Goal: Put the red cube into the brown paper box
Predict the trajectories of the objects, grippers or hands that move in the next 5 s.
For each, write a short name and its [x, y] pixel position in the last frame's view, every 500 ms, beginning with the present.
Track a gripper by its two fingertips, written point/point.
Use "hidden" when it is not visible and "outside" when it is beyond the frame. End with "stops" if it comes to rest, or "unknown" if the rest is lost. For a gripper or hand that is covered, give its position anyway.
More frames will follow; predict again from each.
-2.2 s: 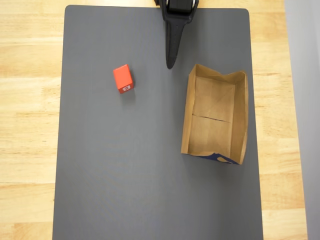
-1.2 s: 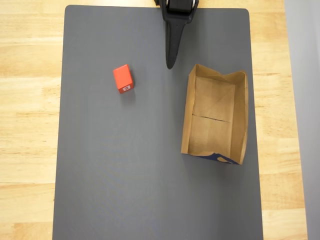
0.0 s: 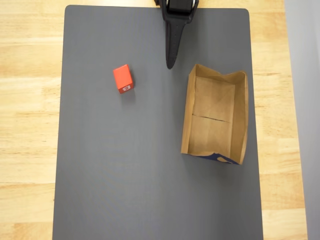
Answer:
black robot gripper: [170, 68]/[170, 65] [170, 68]/[170, 65] [170, 68]/[170, 65] [169, 66]/[170, 63] [169, 60]/[170, 57] [159, 62]/[162, 55] [134, 64]/[144, 51] [116, 63]/[134, 43] [106, 75]/[127, 49] [103, 85]/[125, 55] [106, 87]/[131, 58]

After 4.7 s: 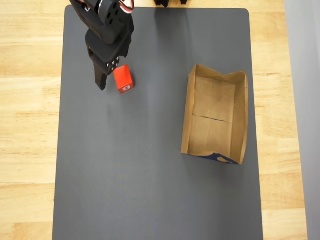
red cube: [123, 79] [123, 79] [126, 80] [136, 86] [146, 92] [177, 98] [213, 98] [215, 125] [212, 146] stops
black robot gripper: [102, 89]/[125, 57] [108, 87]/[133, 60] [112, 92]/[132, 69] [126, 100]/[139, 76] [141, 107]/[146, 84] [178, 112]/[170, 90] [218, 111]/[203, 91] [229, 116]/[208, 94] [209, 102]/[198, 89] [186, 82]/[185, 78] [176, 74]/[176, 71]

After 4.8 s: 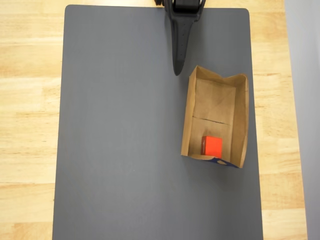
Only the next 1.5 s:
black robot gripper: [177, 75]/[177, 71] [176, 72]/[176, 69] [174, 70]/[174, 67] [174, 68]/[174, 65]

